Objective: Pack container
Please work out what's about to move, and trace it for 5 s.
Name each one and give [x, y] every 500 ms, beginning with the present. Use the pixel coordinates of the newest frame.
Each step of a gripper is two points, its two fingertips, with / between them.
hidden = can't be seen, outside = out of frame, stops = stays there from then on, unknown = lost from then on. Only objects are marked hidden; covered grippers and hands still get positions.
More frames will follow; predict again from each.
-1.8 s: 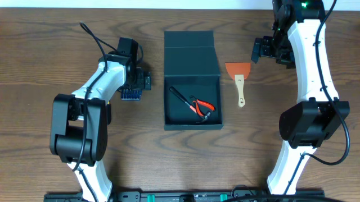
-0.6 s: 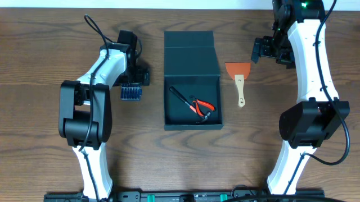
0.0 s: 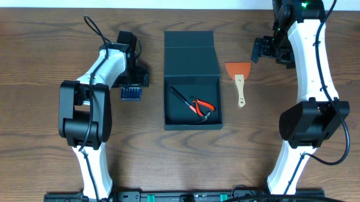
blue precision screwdriver set case: [131, 82] [132, 82] [131, 81] [131, 80] [127, 61] [160, 65] [183, 82] [197, 99] [192, 103] [186, 100] [184, 99]
left gripper: [117, 83]/[146, 83] [120, 84]/[142, 84] [120, 83]/[142, 83] [120, 82]/[142, 82] [115, 64]/[139, 64] [147, 65]/[171, 71] [172, 80]/[193, 89] [187, 94]/[206, 106] [183, 97]/[202, 108] [178, 95]/[198, 103] [176, 96]/[196, 102]

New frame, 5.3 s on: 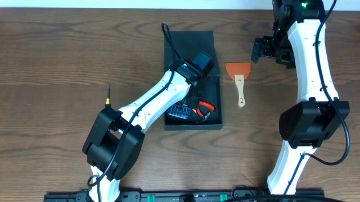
left gripper: [175, 97]/[195, 103] [174, 99]/[194, 105] [175, 99]/[195, 104] [175, 100]/[196, 105] [175, 100]/[197, 106] [173, 98]/[200, 106] [166, 90]/[193, 98] [121, 79]/[148, 81] [102, 83]/[130, 83] [100, 97]/[129, 97] [98, 111]/[127, 111]

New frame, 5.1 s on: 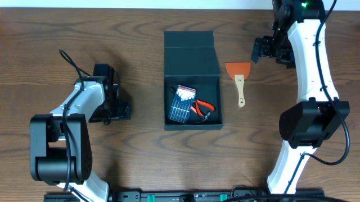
left gripper: [98, 114]/[127, 114] [96, 113]/[124, 113] [96, 113]/[119, 113] [100, 113]/[114, 113] [103, 113]/[111, 113] [101, 107]/[108, 107] [109, 96]/[116, 96] [132, 88]/[139, 90] [179, 101]/[185, 104] [190, 109]/[195, 113] [187, 110]/[192, 114]

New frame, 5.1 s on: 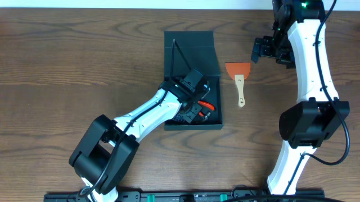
left gripper: [187, 111]/[192, 114] [183, 109]/[190, 114] [181, 108]/[191, 115] [172, 90]/[183, 96] [132, 54]/[148, 57] [83, 56]/[101, 53] [69, 58]/[88, 52] stops
right gripper: [254, 61]/[290, 67] [254, 61]/[290, 67] [254, 61]/[290, 67] [254, 61]/[290, 67] [254, 61]/[290, 67] [252, 66]/[287, 69] [239, 88]/[270, 86] [232, 98]/[262, 95] [233, 91]/[262, 89] [231, 88]/[259, 86] [232, 92]/[255, 90]

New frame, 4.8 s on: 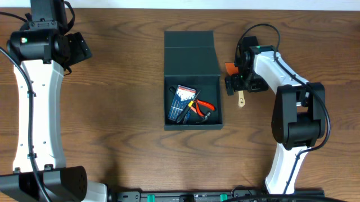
black and yellow screwdriver: [188, 107] [188, 107] [188, 107] [188, 107] [188, 107] [188, 107] [188, 107] [188, 107] [189, 110] [192, 116] [195, 118]
orange scraper with wooden handle: [239, 84] [239, 84] [240, 84] [241, 81] [236, 61] [213, 63] [201, 82] [192, 95] [192, 103] stops
right gripper: [230, 93]/[257, 90] [234, 92]/[251, 90] [239, 91]/[246, 90] [240, 89]/[247, 87] [237, 71]/[243, 69] [217, 74]/[223, 70] [207, 90]/[212, 85] [199, 103]/[204, 98] [199, 108]/[206, 102] [198, 107]/[209, 99] [207, 90]/[223, 82]

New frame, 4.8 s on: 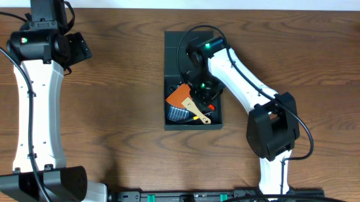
left gripper: [69, 58]/[88, 52] [70, 57]/[88, 51] [76, 54]/[87, 50] [111, 56]/[114, 52] [137, 67]/[138, 65] [153, 75]/[153, 73] [157, 76]/[157, 74] [160, 78]/[160, 76] [164, 77]/[164, 75] stops
right gripper: [198, 106]/[210, 99] [221, 65]/[244, 57] [259, 53]/[273, 50] [259, 53]/[264, 53] [244, 65]/[246, 66] [234, 72]/[235, 74] [236, 69]/[236, 71] [235, 71]/[236, 72] [229, 75]/[230, 77] [219, 77]/[219, 80] [219, 75]/[219, 77]

